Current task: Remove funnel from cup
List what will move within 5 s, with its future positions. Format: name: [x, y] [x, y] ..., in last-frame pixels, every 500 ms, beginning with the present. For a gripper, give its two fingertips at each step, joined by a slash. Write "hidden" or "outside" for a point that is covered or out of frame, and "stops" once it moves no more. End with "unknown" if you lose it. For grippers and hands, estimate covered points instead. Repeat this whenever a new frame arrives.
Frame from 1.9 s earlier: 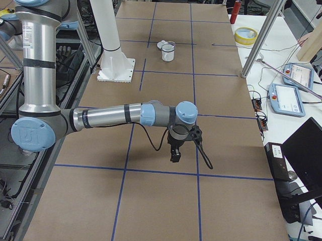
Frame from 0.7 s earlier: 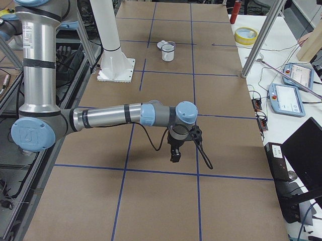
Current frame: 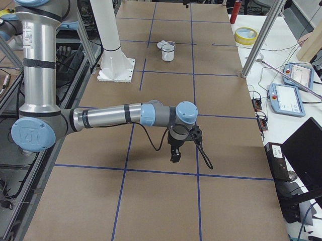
clear glass funnel: [170, 46] [170, 46] [170, 46] [170, 46] [170, 46] [169, 45] [172, 43] [184, 44] [196, 45] [203, 47] [202, 47]
right gripper: [184, 5]/[187, 8] [180, 21]/[187, 25] [177, 35]/[185, 38] [175, 40]/[182, 43] [172, 45]/[178, 48] [172, 47]/[175, 49] [176, 45]/[177, 46] [188, 44]/[189, 45] [199, 43]/[201, 43] [205, 43]/[207, 42] [205, 44]/[208, 42]

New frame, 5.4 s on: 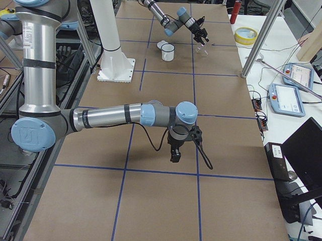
white lid with knob: [163, 45] [163, 45] [163, 45] [163, 45] [163, 45] [163, 45] [164, 43] [166, 35] [169, 28] [169, 35] [169, 43]
right gripper: [204, 45]/[208, 41] [197, 45]/[204, 43] [185, 38]/[192, 40] [172, 36]/[178, 40] [159, 38]/[166, 42] [160, 39]/[166, 43] [161, 38]/[166, 41] [164, 31]/[168, 33] [168, 24]/[170, 26] [168, 32]/[170, 33] [168, 39]/[171, 41]

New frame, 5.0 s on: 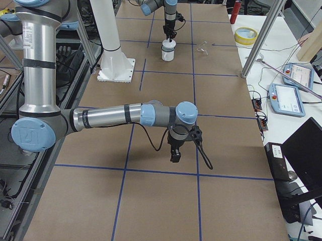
right gripper: [168, 39]/[171, 41] [167, 40]/[170, 42] [167, 41]/[169, 43] [166, 42]/[169, 44] [166, 42]/[169, 44] [167, 40]/[170, 44] [173, 31]/[176, 35] [178, 23]/[181, 29] outside outside outside

